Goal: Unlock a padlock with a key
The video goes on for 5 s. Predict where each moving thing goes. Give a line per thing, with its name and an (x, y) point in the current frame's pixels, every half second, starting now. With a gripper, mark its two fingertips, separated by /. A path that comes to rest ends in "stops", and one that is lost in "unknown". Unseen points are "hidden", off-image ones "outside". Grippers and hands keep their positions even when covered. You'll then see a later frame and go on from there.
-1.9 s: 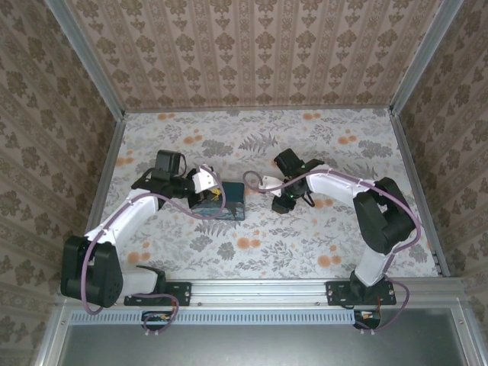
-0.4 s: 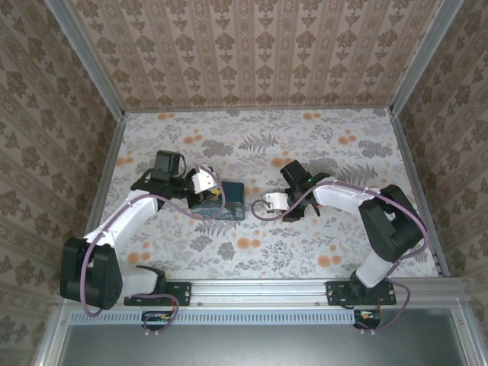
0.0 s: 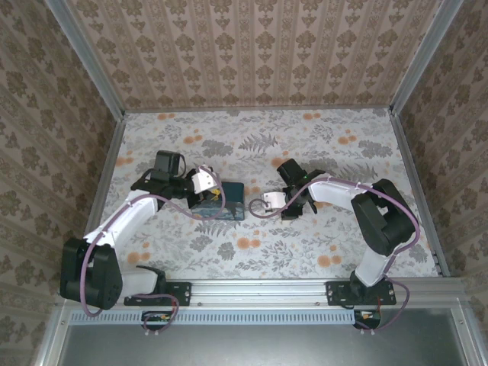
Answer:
small silver key: hidden hidden hidden hidden hidden (252, 185) (237, 189) (239, 184) stops
robot's right gripper: (281, 214)/(280, 205) (281, 213)/(281, 210) (279, 211)/(279, 211) (280, 200)/(280, 200) (276, 189)/(276, 189) (255, 185)/(255, 185) (240, 188)/(240, 188) (242, 183)/(242, 183) (244, 182)/(244, 182) (239, 182)/(239, 182) (241, 184)/(243, 183)

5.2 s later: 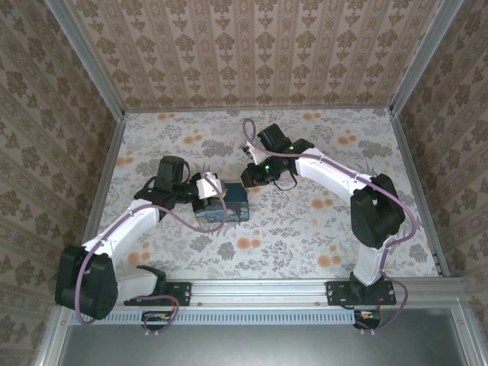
small silver key: (240, 185) (241, 187) (242, 189) (244, 188) (241, 188) (238, 188) (236, 187) (236, 187) (234, 187) (231, 187) (230, 187)
robot's right gripper: (241, 183)/(243, 183) (242, 184)/(242, 184) (242, 188)/(242, 188) (249, 184)/(249, 184) (247, 186)/(247, 186) (243, 190)/(243, 190) (240, 188)/(240, 188) (238, 189)/(238, 189) (238, 189)/(238, 189) (235, 190)/(235, 190) (227, 188)/(227, 188)

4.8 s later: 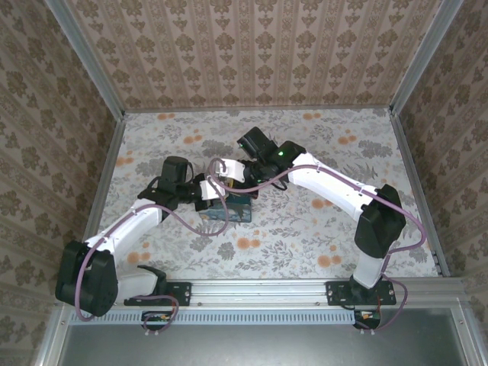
robot's right gripper: (228, 189)/(228, 189) (231, 189)/(231, 189) (231, 188)/(231, 188) (230, 187)/(230, 187) (227, 188)/(227, 188) (225, 186)/(225, 186) (224, 185)/(225, 185) (233, 186)/(238, 178) (237, 191)/(239, 182) (233, 192)/(234, 183) (229, 189)/(229, 186)

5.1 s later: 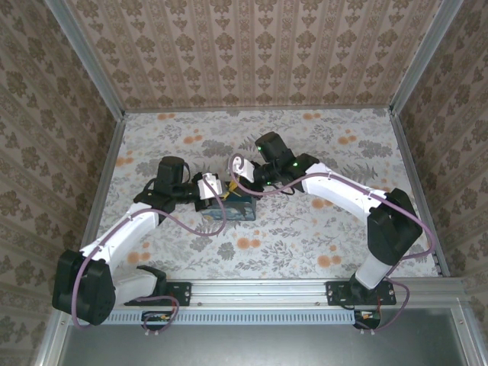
dark teal tin box: (229, 201) (225, 201) (225, 200) (225, 201) (225, 201) (225, 201) (226, 202) (226, 203) (226, 200) (227, 195) (230, 189)
small silver key: (231, 188) (229, 187) (228, 186) (228, 185) (229, 186) (228, 186) (228, 186) (227, 188) (228, 186) (230, 181) (231, 178)
robot's left gripper: (228, 189)/(229, 191) (227, 187)/(227, 189) (225, 186)/(225, 188) (225, 186)/(226, 188) (226, 187)/(227, 188) (227, 187)/(227, 189) (227, 187)/(227, 189) (224, 181)/(228, 192) (209, 173)/(216, 188) (213, 179)/(218, 188) (219, 179)/(222, 185)
robot's right gripper: (229, 188)/(229, 187) (227, 187)/(227, 187) (225, 186)/(225, 186) (229, 178)/(237, 174) (237, 189)/(239, 177) (227, 192)/(227, 181) (223, 188)/(223, 184) (223, 186)/(223, 185) (227, 181)/(227, 180) (230, 175)/(231, 175) (232, 172)/(233, 172)

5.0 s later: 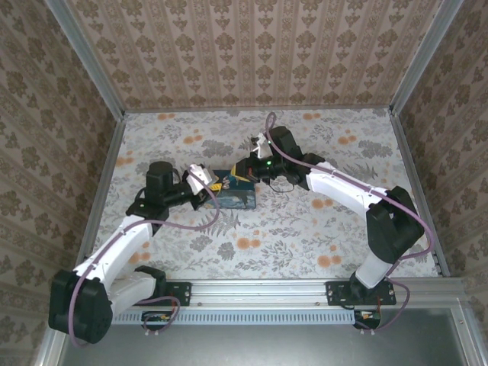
dark teal tin box: (230, 189) (233, 186) (230, 189) (233, 183) (229, 183) (232, 185) (233, 191) (231, 191) (233, 195) stops
small blue padlock: (226, 180) (228, 179) (232, 173) (232, 170) (231, 171) (231, 174) (232, 180) (231, 182) (232, 185) stops
robot's left gripper: (219, 179)/(222, 185) (223, 174)/(228, 183) (230, 170)/(233, 178) (229, 168)/(231, 172) (230, 171)/(231, 172) (230, 173)/(230, 174) (232, 179)/(232, 180) (234, 182)/(234, 183) stops
robot's right gripper: (232, 172)/(233, 172) (234, 171)/(235, 171) (234, 170)/(235, 171) (233, 169)/(233, 169) (232, 166)/(236, 171) (250, 159)/(257, 154) (253, 185)/(253, 168) (248, 184)/(243, 172) (241, 182)/(236, 174) (238, 188)/(234, 183) (235, 185)/(234, 184)

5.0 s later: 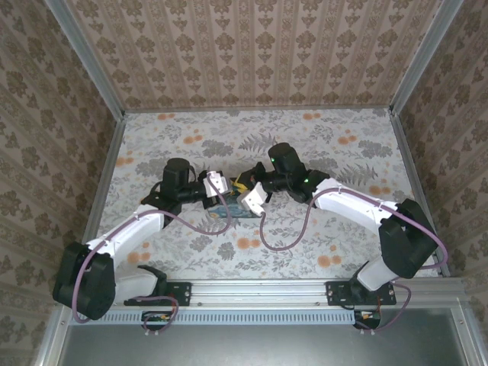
small blue padlock: (232, 186) (234, 188) (235, 190) (237, 191) (238, 191) (239, 190) (237, 189) (246, 168) hidden (289, 188) (288, 186)
robot's left gripper: (235, 185)/(235, 185) (236, 184)/(236, 185) (233, 176)/(235, 185) (225, 173)/(229, 187) (221, 175)/(226, 189) (218, 176)/(224, 190) (216, 176)/(222, 189) (215, 175)/(221, 188) stops
robot's right gripper: (235, 185)/(234, 184) (237, 184)/(236, 181) (239, 181)/(239, 179) (240, 185)/(240, 183) (242, 191)/(243, 189) (239, 188)/(239, 186) (236, 188)/(236, 187) (233, 171)/(234, 169) (290, 168)/(292, 168) (292, 190)/(293, 191) (289, 184)/(292, 188)

